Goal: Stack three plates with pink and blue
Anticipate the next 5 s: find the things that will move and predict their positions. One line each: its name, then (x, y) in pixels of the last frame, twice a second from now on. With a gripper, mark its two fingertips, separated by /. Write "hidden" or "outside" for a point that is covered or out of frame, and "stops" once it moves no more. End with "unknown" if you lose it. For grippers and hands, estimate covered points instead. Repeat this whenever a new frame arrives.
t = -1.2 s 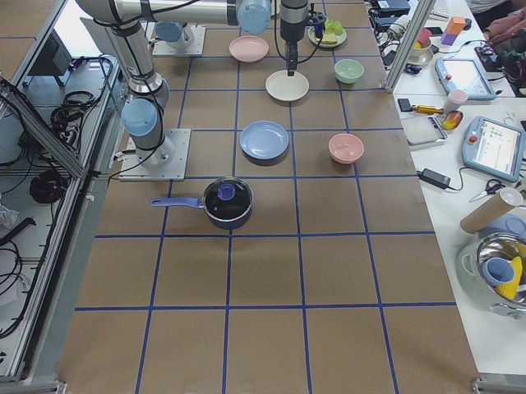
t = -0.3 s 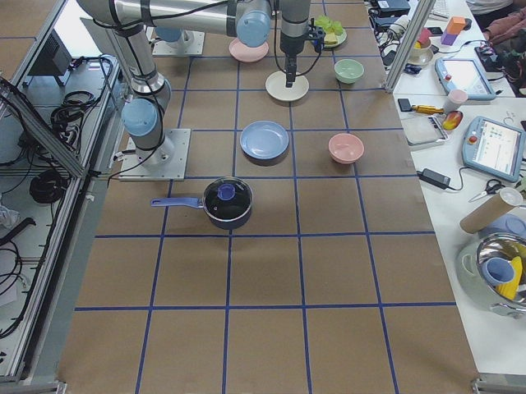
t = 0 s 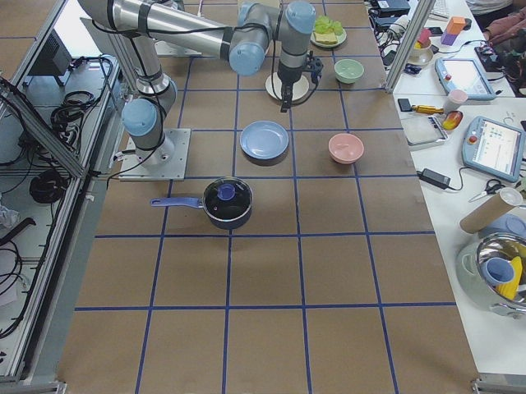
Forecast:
pink plate: hidden hidden hidden (248, 48) (248, 48) (248, 48) (254, 46) (261, 42) (272, 40) (289, 42) (290, 55)
left gripper: (284, 112)/(284, 108) (279, 128)/(279, 124) (274, 144)/(275, 139) (269, 159)/(270, 154) (269, 160)/(270, 155) (269, 160)/(270, 155) (268, 162)/(269, 157) (268, 164)/(268, 159) (267, 164)/(268, 161) (267, 162)/(268, 159) (272, 159)/(273, 156)
right gripper: outside outside outside outside outside (248, 62)/(248, 57) (253, 58)/(253, 54) (260, 53)/(260, 50) (270, 50)/(270, 48) (290, 53)/(290, 51) (292, 66)/(292, 63)

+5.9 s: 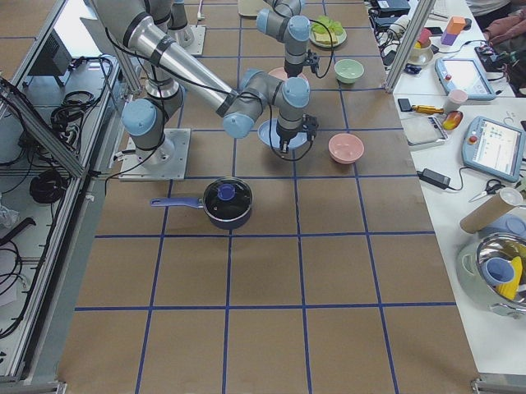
blue plate: (283, 134) (286, 125) (289, 112) (290, 88) (290, 75) (288, 79) stops
left gripper: (284, 153)/(284, 150) (285, 143)/(285, 140) (285, 127)/(285, 125) (283, 101)/(284, 99) (283, 87)/(284, 84) (287, 90)/(288, 87) (291, 92)/(291, 89) (295, 88)/(296, 85) (299, 83)/(300, 79) (303, 78)/(303, 75) (302, 77)/(302, 74)
right gripper: (292, 92)/(292, 89) (300, 71)/(300, 67) (306, 57)/(306, 53) outside outside outside outside outside outside outside outside

